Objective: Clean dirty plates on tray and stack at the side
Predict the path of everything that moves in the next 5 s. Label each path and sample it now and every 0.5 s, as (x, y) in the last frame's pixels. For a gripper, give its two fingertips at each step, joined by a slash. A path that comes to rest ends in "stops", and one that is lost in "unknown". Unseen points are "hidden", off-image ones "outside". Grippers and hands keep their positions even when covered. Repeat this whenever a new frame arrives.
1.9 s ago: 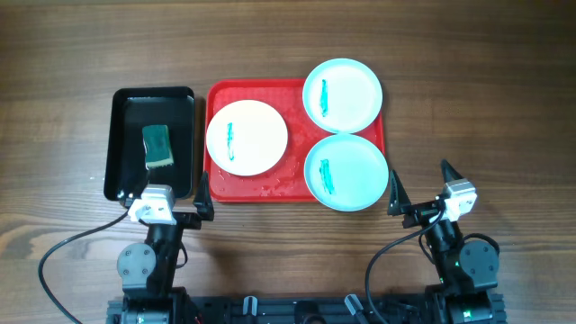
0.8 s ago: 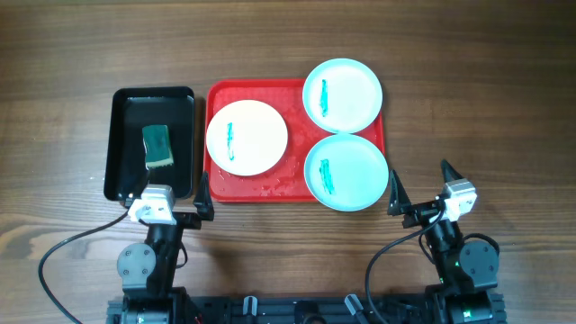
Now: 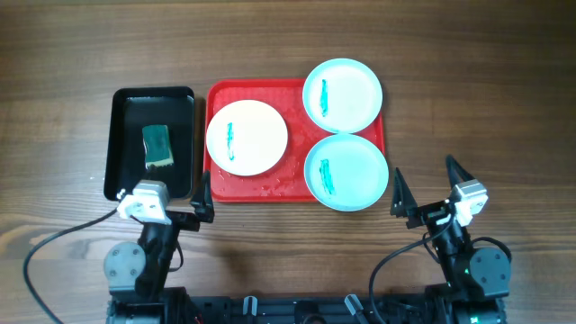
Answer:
green and yellow sponge: (157, 146) (157, 146) (157, 146) (157, 146) (157, 146) (157, 146) (157, 146) (157, 146) (160, 143) (170, 131) (180, 119)
robot's left gripper: (154, 164)/(203, 166) (142, 136)/(193, 133) (149, 120)/(197, 110) (144, 124)/(189, 109) (114, 142)/(155, 114) (108, 142)/(149, 117) (139, 140)/(148, 136) (153, 144)/(163, 142) (153, 153)/(163, 151) (153, 145)/(153, 145) (152, 124)/(152, 124)
robot's right gripper: (397, 168)/(446, 156) (386, 138)/(435, 120) (363, 105)/(405, 94) (324, 91)/(354, 88) (286, 121)/(304, 119) (281, 130)/(291, 129) (286, 130)/(286, 130) (286, 130)/(286, 130) (286, 130)/(286, 130) (286, 131)/(286, 131) (292, 134)/(293, 134)

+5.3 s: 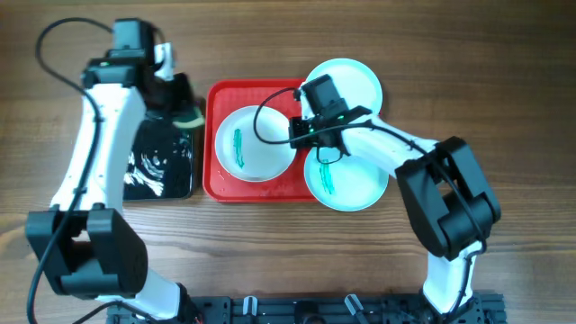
green and yellow sponge: (186, 112) (205, 115) (224, 119) (243, 122) (244, 140) (244, 146) (253, 142) (253, 144) (242, 163) (218, 132) (198, 108)
robot's left gripper: (185, 105)/(185, 105) (231, 134)/(232, 134) (256, 155)/(256, 155) (242, 119)/(242, 119) (239, 134)/(239, 134) (264, 153)/(264, 153) (231, 150)/(231, 150) (262, 131)/(262, 131) (245, 160)/(245, 160) (235, 120)/(235, 120) (193, 100)/(193, 100)
robot's right gripper: (292, 135)/(292, 135) (289, 133)/(289, 133) (292, 134)/(292, 134) (292, 134)/(292, 134) (291, 134)/(291, 134) (288, 136)/(289, 136) (288, 136)/(288, 136) (288, 137)/(289, 137) (288, 137)/(289, 137) (290, 140)/(290, 140) (288, 148)/(288, 148)

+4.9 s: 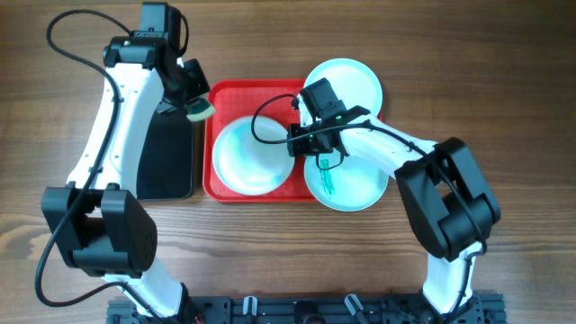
white plate: (253, 155) (259, 142) (263, 109) (263, 102) (260, 129) (315, 128) (433, 102) (438, 130) stops
robot's right gripper: (289, 147)/(290, 147) (301, 124)/(302, 124) (292, 95)/(292, 94) (293, 85)/(294, 85) (297, 97)/(297, 97) (351, 94)/(352, 94) (482, 132)/(482, 132) (471, 147)/(478, 153) (404, 142)/(417, 147) (381, 166)/(382, 166) (383, 173)/(388, 174)

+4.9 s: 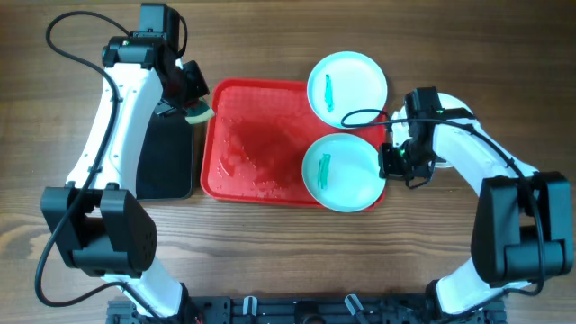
teal plate: (344, 173) (345, 174) (345, 175) (341, 175) (317, 175) (288, 176) (282, 176) stops
robot's right gripper: (383, 176)/(384, 176) (380, 161)/(386, 161) (379, 168)/(389, 168) (383, 176)/(385, 177) (340, 171)/(340, 171) (313, 164)/(332, 162) (373, 157)/(391, 157) (380, 157)/(384, 157) (381, 146)/(382, 146) (375, 163)/(396, 163) (330, 156)/(348, 154)

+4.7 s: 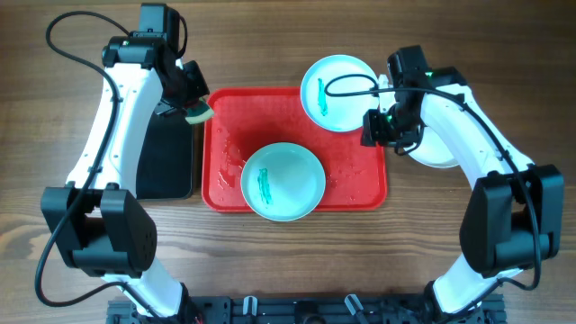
teal plate: (283, 181) (283, 181) (278, 183) (265, 154) (260, 148) (257, 148) stops
green and yellow sponge: (197, 110) (197, 110) (197, 110) (197, 110) (220, 129) (233, 149) (256, 157) (232, 157) (244, 154) (253, 151) (246, 153)
robot's left gripper: (192, 101)/(192, 101) (192, 101)/(192, 101) (192, 101)/(192, 101) (192, 101)/(192, 101) (218, 121)/(218, 121) (232, 140)/(232, 140) (261, 154)/(261, 154) (228, 152)/(228, 152) (255, 142)/(255, 142) (244, 138)/(244, 138) (234, 154)/(234, 154)
robot's right gripper: (362, 143)/(382, 144) (322, 163)/(336, 161) (316, 175)/(317, 174) (302, 147)/(302, 147) (298, 144)/(298, 144) (294, 143)/(294, 143) stops

